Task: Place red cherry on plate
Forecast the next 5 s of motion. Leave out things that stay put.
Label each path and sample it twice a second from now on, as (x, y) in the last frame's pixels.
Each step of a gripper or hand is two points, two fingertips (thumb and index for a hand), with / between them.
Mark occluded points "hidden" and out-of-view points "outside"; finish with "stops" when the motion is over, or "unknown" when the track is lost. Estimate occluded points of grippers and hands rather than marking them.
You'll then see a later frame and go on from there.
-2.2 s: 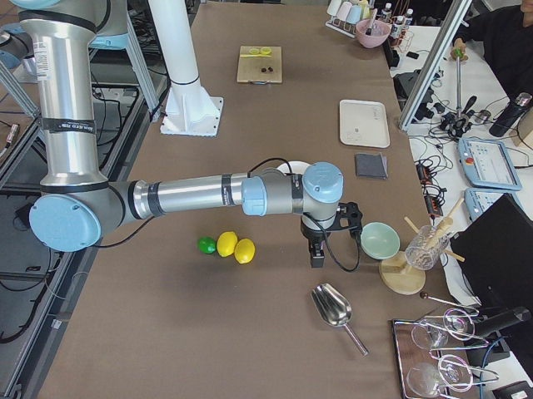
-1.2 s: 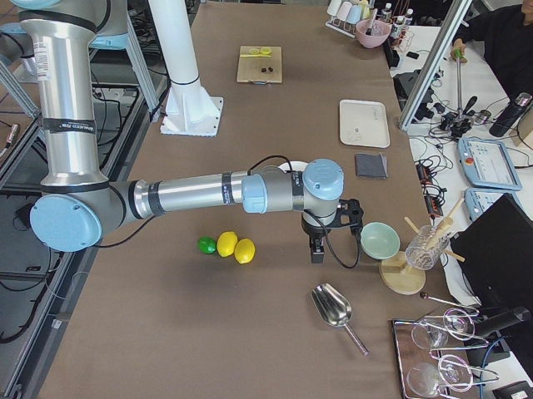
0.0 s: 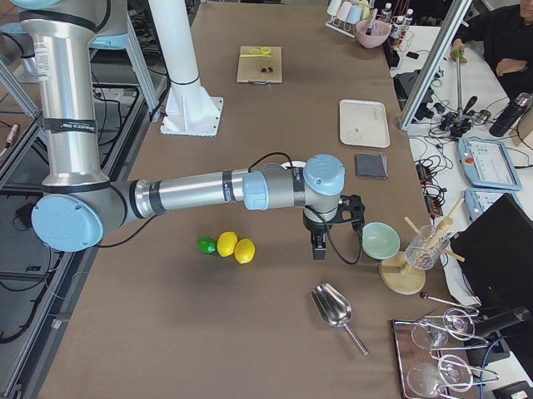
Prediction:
round white plate: (298, 181) (298, 181) (298, 181) (298, 181) (298, 181) (298, 181) (298, 181) (298, 181) (298, 181) (299, 175) (298, 160)
hand on the right: (499, 68)/(498, 75) (475, 61)/(473, 67) (484, 67)/(481, 72) (495, 75)/(494, 79) outside outside outside outside outside outside outside
robot's right gripper: (315, 225)/(317, 254) (315, 224)/(318, 252) (315, 223)/(318, 252) (315, 224)/(317, 253) (314, 222)/(316, 251) (314, 205)/(318, 230) (302, 188)/(307, 209) (294, 188)/(298, 207) (294, 192)/(297, 208) (298, 194)/(298, 196) (302, 180)/(303, 181)

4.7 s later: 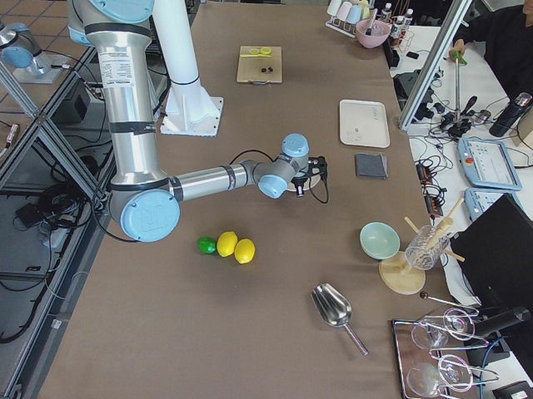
round white plate: (300, 172) (297, 153) (294, 135) (292, 116) stops
robot's left gripper: outside outside outside outside (314, 2)/(315, 8) (308, 19)/(310, 25) (295, 39)/(298, 46) (279, 49)/(281, 58) (271, 58)/(272, 67) (270, 61)/(271, 69) (270, 62)/(270, 68)
robot's right gripper: (299, 190)/(300, 192) (305, 169)/(305, 170) (301, 136)/(301, 137) (292, 129)/(292, 130) (290, 128)/(290, 129) (291, 124)/(291, 133) (300, 120)/(299, 138) (317, 126)/(317, 145) (321, 128)/(321, 147) stops

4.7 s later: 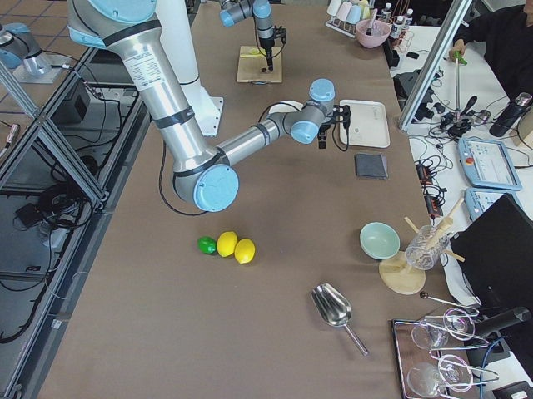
dark red cherry pair: (267, 70) (267, 70) (268, 70) (273, 78) (278, 85) (282, 92) (285, 108) (284, 113) stops
robot's left gripper: (270, 61)/(270, 69) (269, 65)/(269, 67) (269, 65)/(269, 65) (273, 59)/(273, 59) (279, 70)/(279, 70) (283, 87)/(284, 88) (286, 104)/(286, 104) (284, 108)/(284, 109) (283, 100)/(285, 108) (303, 73)/(303, 84) (326, 28)/(323, 39)
robot's right gripper: (322, 128)/(322, 147) (322, 128)/(322, 147) (322, 128)/(322, 147) (322, 128)/(322, 147) (322, 130)/(322, 148) (321, 130)/(321, 149) (321, 131)/(321, 150) (320, 130)/(320, 149) (319, 130)/(319, 149) (326, 144)/(326, 163) (335, 185)/(341, 206)

